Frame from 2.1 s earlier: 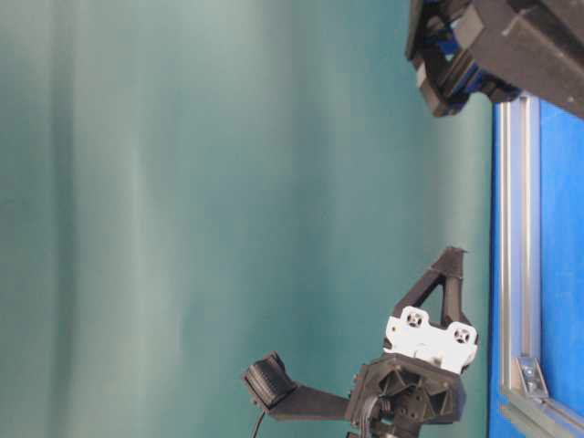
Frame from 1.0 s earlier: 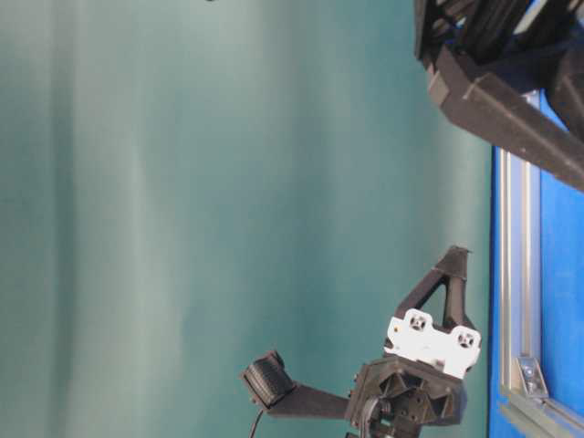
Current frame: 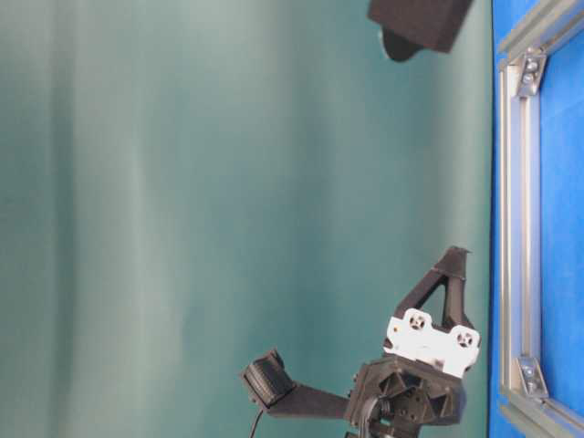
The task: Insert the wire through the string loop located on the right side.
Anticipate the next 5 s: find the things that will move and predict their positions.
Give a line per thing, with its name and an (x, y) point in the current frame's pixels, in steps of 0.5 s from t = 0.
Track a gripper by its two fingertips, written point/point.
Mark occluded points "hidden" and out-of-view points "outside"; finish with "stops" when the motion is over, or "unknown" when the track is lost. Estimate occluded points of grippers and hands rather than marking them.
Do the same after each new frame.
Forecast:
left gripper: (463, 248)/(461, 249) (463, 248)/(461, 249) (463, 248)/(461, 249) (463, 248)/(461, 249) (463, 248)/(461, 249) (463, 248)/(461, 249) (463, 248)/(461, 249) (463, 248)/(461, 249) (455, 248)/(453, 249) (452, 248)/(450, 249) (450, 248)/(448, 248)

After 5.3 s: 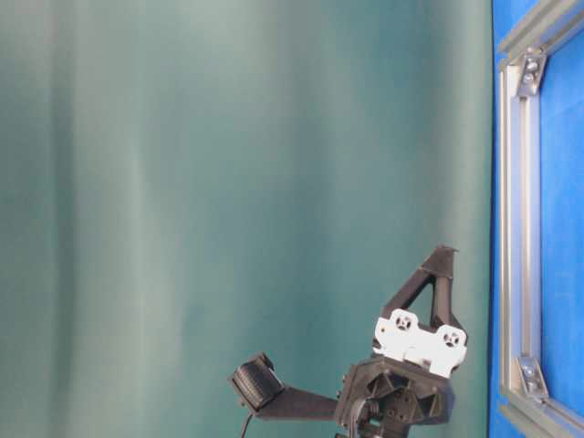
left gripper: (449, 247)/(447, 248) (449, 247)/(448, 248) (450, 246)/(448, 247) (450, 246)/(448, 247) (450, 246)/(448, 247) (450, 246)/(448, 247) (450, 246)/(448, 247) (450, 246)/(448, 247) (466, 244)/(464, 245) (494, 239)/(491, 241) (522, 235)/(519, 237)

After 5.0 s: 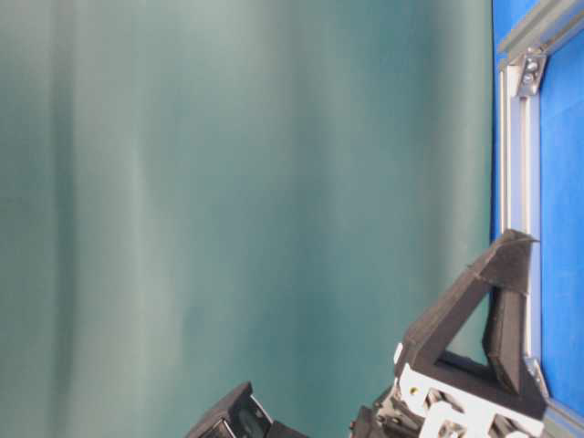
left gripper: (523, 235)/(520, 236) (515, 100)/(513, 103) (514, 16)/(512, 18) (519, 9)/(516, 12) outside outside outside outside outside outside outside

